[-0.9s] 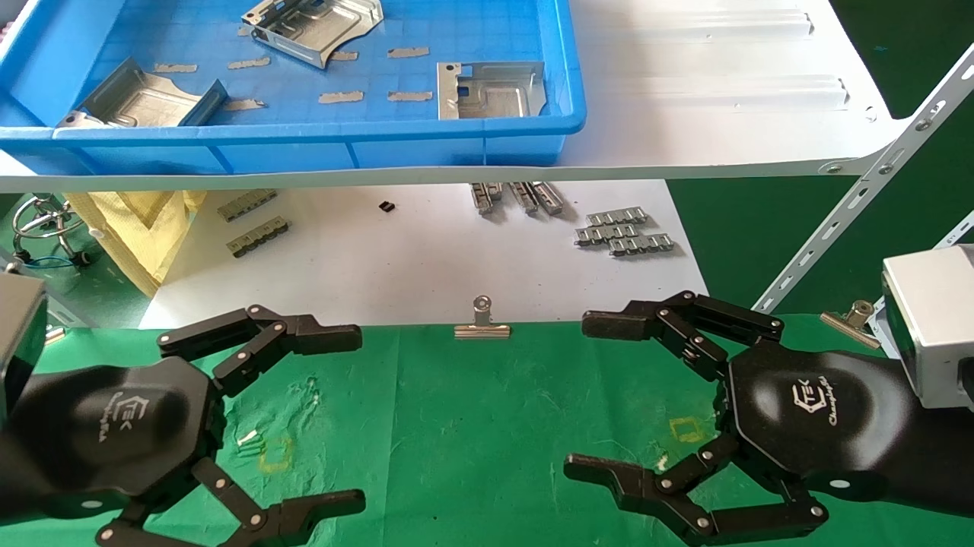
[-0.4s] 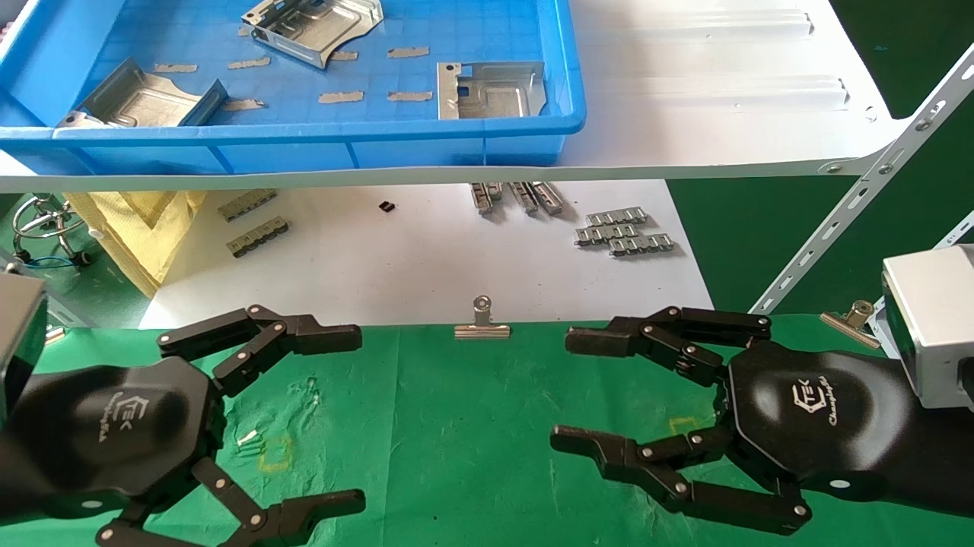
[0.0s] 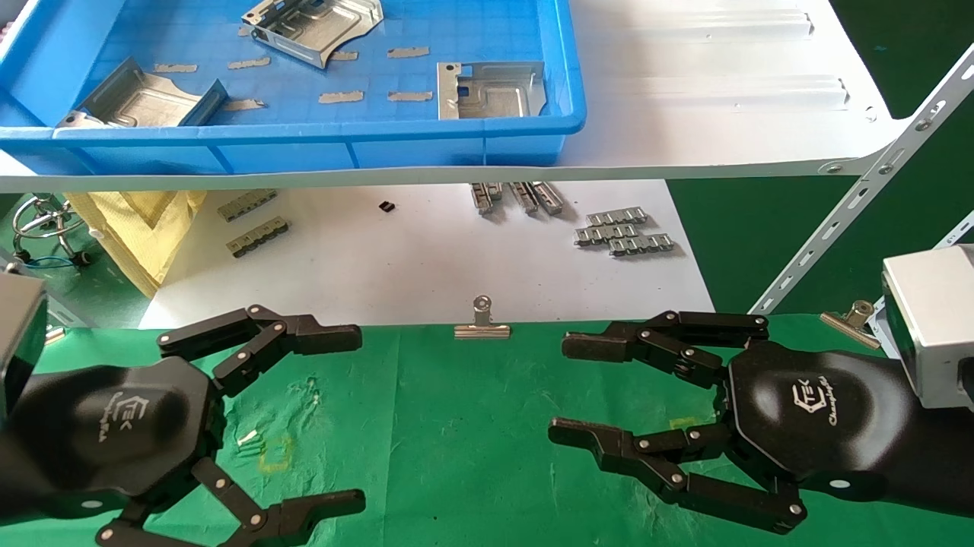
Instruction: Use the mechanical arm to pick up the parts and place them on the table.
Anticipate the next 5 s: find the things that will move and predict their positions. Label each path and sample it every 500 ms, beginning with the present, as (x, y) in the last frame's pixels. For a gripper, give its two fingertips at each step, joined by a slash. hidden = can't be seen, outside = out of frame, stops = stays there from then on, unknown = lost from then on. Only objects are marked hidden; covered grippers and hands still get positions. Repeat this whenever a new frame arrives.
left gripper: (359, 337)/(364, 500) (359, 337)/(364, 500) (359, 337)/(364, 500) (359, 337)/(364, 500) (359, 337)/(364, 500) (359, 337)/(364, 500) (351, 115)/(384, 228) (353, 23)/(359, 67) (344, 5)/(334, 21) (326, 6)/(317, 20) (310, 12)/(305, 19)
right gripper: (563, 346)/(548, 430) (575, 330)/(557, 453) (586, 321)/(568, 469) (578, 327)/(560, 459) (564, 345)/(550, 433) (554, 368)/(549, 401) (552, 376)/(551, 390) stops

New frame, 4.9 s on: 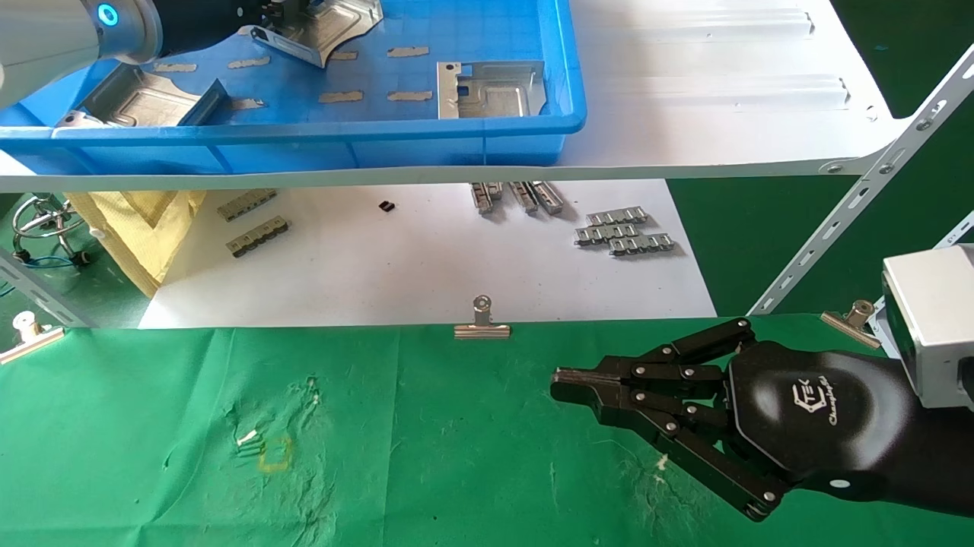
silver stamped metal bracket: (312, 23) (314, 4) (364, 47) (320, 215) (296, 445) (279, 447) (282, 443) (285, 440) stops
left gripper: (310, 14)/(306, 21) (311, 0)/(307, 7) (366, 15)/(363, 25) (352, 165)/(353, 179) (331, 388)/(331, 409) (315, 392)/(315, 410) (307, 348)/(318, 386) (300, 303)/(322, 362) (299, 269)/(327, 346) (312, 267)/(338, 356) (327, 275)/(347, 381)
right gripper: (552, 377)/(551, 389) (553, 376)/(551, 390) (556, 361)/(548, 408) (572, 335)/(555, 445) (585, 322)/(566, 467) stops

